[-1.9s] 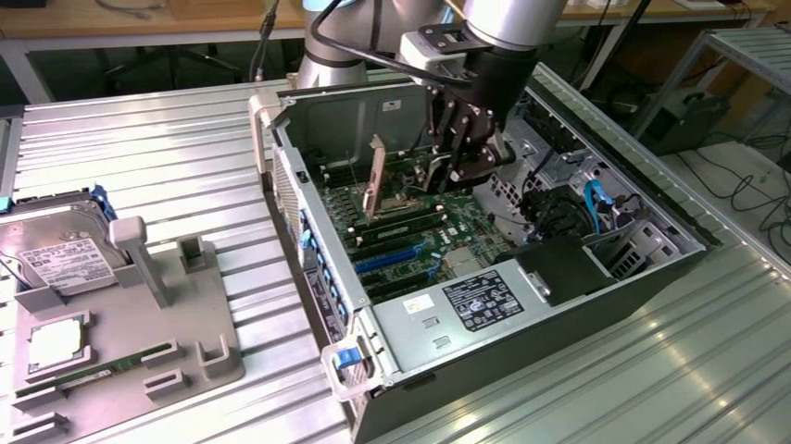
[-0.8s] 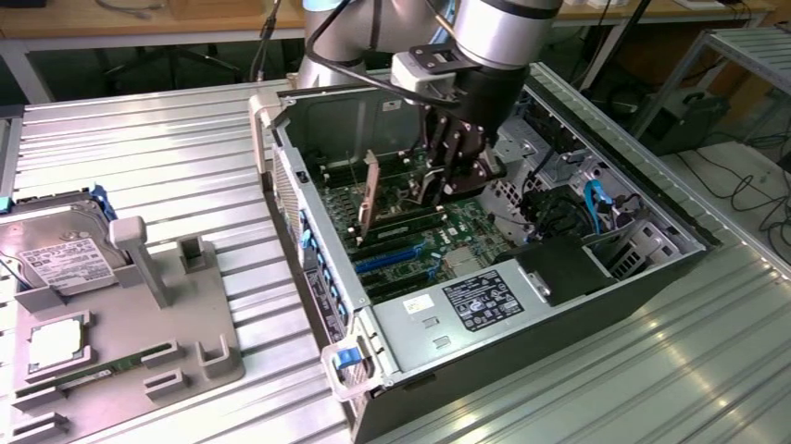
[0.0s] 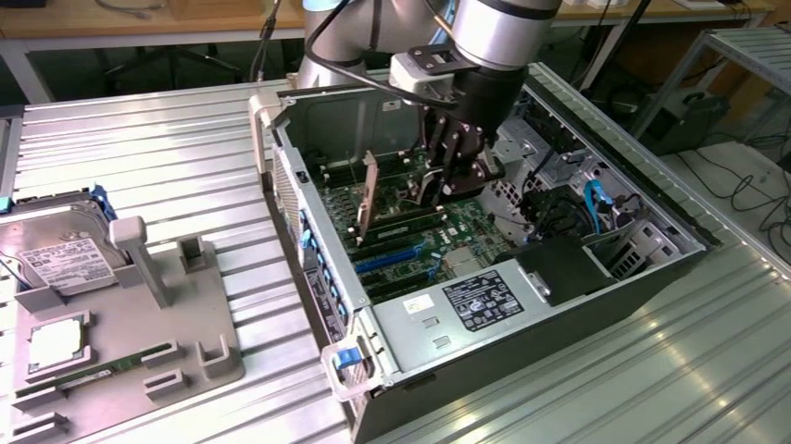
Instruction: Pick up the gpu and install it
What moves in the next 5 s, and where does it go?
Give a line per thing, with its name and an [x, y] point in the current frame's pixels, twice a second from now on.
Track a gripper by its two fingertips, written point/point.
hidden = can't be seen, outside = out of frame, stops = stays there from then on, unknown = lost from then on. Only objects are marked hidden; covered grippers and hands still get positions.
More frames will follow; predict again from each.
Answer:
graphics card with metal bracket: [410, 202] [409, 207] [405, 211] [401, 214] [397, 217] [393, 220] [392, 222] [391, 223] [390, 225] [390, 228] [389, 231]
gripper: [432, 191]/[440, 202] [432, 194]/[439, 205] [428, 199]/[435, 210] [423, 202]/[429, 213] [420, 204]/[426, 215] [416, 208]/[423, 219] [416, 210]/[422, 221] [415, 211]/[422, 222] [414, 212]/[420, 223] [413, 215]/[419, 226] [412, 218]/[418, 229]

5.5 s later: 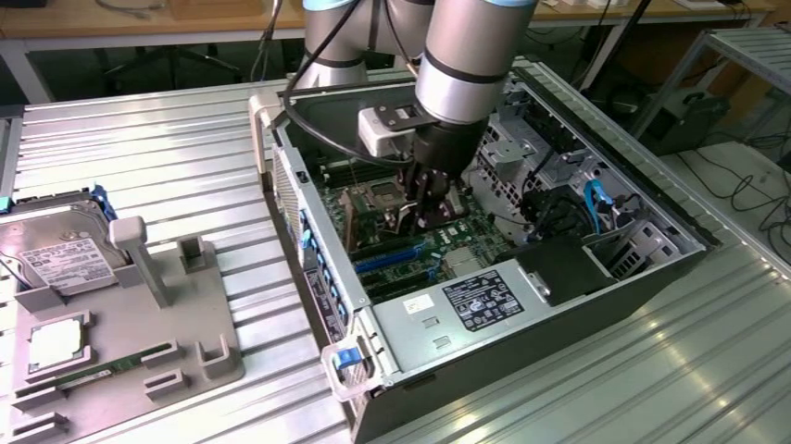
graphics card with metal bracket: [388, 234] [388, 235] [387, 237] [386, 241] [384, 242] [383, 242] [383, 243] [383, 246] [381, 250] stops
gripper: [411, 220]/[417, 231] [411, 222]/[417, 233] [410, 225]/[416, 235] [408, 227]/[414, 238] [406, 228]/[411, 239] [406, 229]/[411, 240] [406, 230]/[411, 241] [406, 234]/[411, 245] [402, 236]/[408, 247] [400, 239]/[406, 250] [396, 240]/[402, 251]

